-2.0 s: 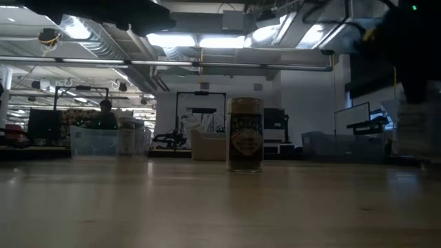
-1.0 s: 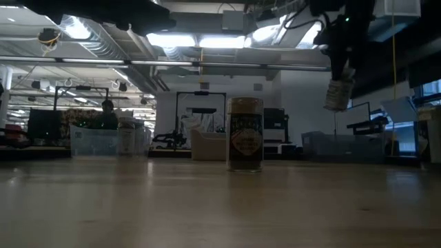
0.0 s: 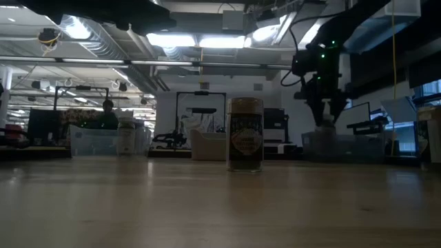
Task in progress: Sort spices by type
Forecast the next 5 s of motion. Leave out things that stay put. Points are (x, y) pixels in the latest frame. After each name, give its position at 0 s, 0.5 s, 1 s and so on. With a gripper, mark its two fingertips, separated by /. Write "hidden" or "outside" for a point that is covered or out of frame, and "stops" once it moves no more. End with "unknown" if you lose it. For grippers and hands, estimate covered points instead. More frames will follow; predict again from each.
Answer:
white-capped spice jar with white label: (325, 134) (323, 132) (314, 132) (300, 133) (293, 136) stops
robot's left gripper: (177, 24)/(170, 16) (177, 24)/(170, 17) (177, 24)/(170, 16) (177, 24)/(170, 16) (177, 24)/(170, 16) (179, 24)/(173, 16) (215, 42)/(216, 32) (263, 76)/(270, 69) (291, 98)/(300, 93) (296, 115)/(304, 110) (294, 114)/(303, 111)
robot's right gripper: (318, 126)/(330, 126) (315, 132)/(327, 132) (306, 96)/(316, 97) (288, 97)/(293, 102) (295, 125)/(299, 129) (290, 104)/(295, 110) (307, 70)/(310, 74) (303, 73)/(310, 73) (306, 67)/(317, 63) stops

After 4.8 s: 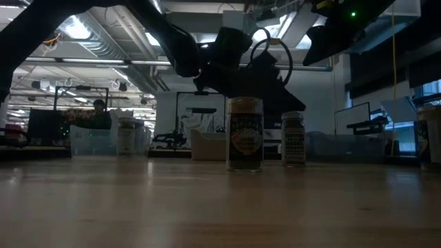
white-capped spice jar with white label: (294, 139) (291, 139) (292, 139) (288, 134) (268, 104) (240, 76) (181, 70) (140, 80) (125, 97) (116, 117) (110, 129)
robot's left gripper: (296, 114)/(304, 110) (291, 120)/(299, 118) (295, 123)/(301, 122) (296, 122)/(301, 121) (285, 94)/(290, 91) (244, 61)/(249, 58) (182, 56)/(188, 54) (139, 70)/(147, 72) (122, 89)/(133, 92) (112, 107)/(124, 109) (109, 116)/(122, 118)

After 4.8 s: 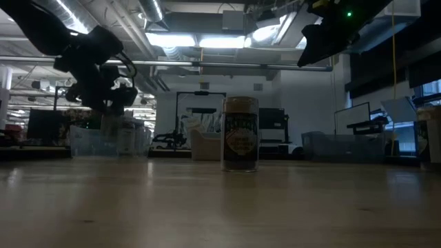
robot's left gripper: (111, 114)/(123, 115) (109, 119)/(121, 120) (108, 121)/(120, 123) (108, 119)/(122, 122) (112, 89)/(124, 92) (148, 62)/(156, 56) (191, 45)/(195, 37) (207, 59)/(210, 57) (203, 64)/(205, 63) stops
robot's right gripper: (298, 66)/(310, 64) (298, 65)/(309, 63) (298, 65)/(309, 63) (298, 65)/(309, 63) (297, 65)/(309, 63) (297, 65)/(309, 63) (292, 67)/(301, 70) (322, 39)/(329, 46) (379, 50)/(393, 57) (415, 90)/(431, 88) (434, 116)/outside

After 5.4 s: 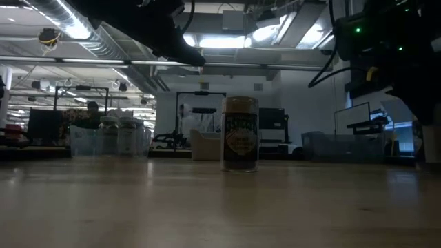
gold-capped spice jar with tan label: (430, 138) (423, 134) (390, 113) (354, 85) (352, 96) (349, 112) (344, 125) (344, 134) (344, 141) stops
robot's right gripper: (431, 124)/outside (428, 124)/outside (384, 97)/(398, 98) (348, 75)/(364, 75) (345, 88)/(361, 86) (346, 115)/(362, 110) (337, 125)/(353, 120) (337, 133)/(353, 128) (337, 134)/(355, 127) (322, 110)/(339, 105) (288, 93)/(301, 92)

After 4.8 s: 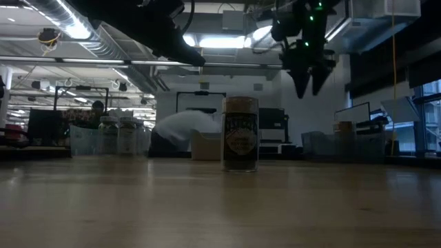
gold-capped spice jar with dark label: (240, 134) (240, 134) (240, 134) (240, 134) (240, 134) (240, 134) (240, 134) (249, 115) (268, 95) (290, 95) (312, 96)
robot's right gripper: (300, 99)/(315, 96) (272, 80)/(283, 83) (240, 44)/(247, 57) (227, 48)/(231, 62) (240, 85)/(241, 93) (235, 97)/(239, 106) (234, 112)/(238, 117) (242, 106)/(244, 111) (268, 64)/(271, 67) (296, 65)/(304, 65) (308, 82)/(319, 80)

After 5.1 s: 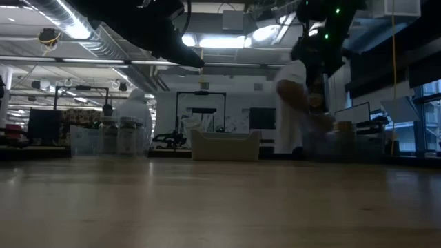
gold-capped spice jar with dark label: (316, 96) (322, 117) (323, 129) (322, 137) stops
robot's right gripper: (309, 87)/(321, 85) (312, 107)/(326, 106) (313, 119)/(329, 117) (314, 126)/(330, 125) (311, 123)/(329, 121) (315, 87)/(331, 87) (337, 78)/(349, 84) (361, 57)/(374, 74) (416, 64)/outside outside outside

